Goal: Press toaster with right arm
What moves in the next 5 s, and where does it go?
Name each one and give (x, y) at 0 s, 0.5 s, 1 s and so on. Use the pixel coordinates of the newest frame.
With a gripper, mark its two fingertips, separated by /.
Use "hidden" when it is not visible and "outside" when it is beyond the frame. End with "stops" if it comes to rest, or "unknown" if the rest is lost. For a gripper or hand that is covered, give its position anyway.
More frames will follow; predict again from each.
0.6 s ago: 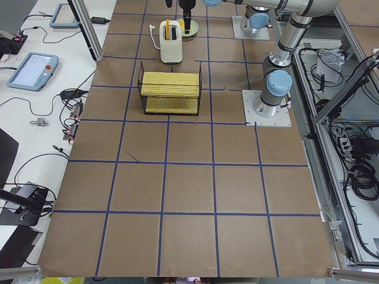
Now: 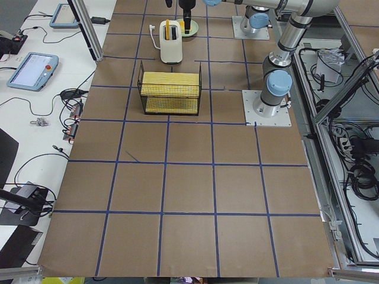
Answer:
left gripper: (169, 7)/(169, 7) (171, 7)/(171, 7) (173, 7)/(174, 7) (174, 9)/(175, 9) (171, 16)/(172, 16) (169, 21)/(170, 21) (168, 24)/(169, 24) (167, 25)/(169, 25) (167, 26)/(168, 26) (167, 24)/(169, 24) (168, 19)/(169, 19)

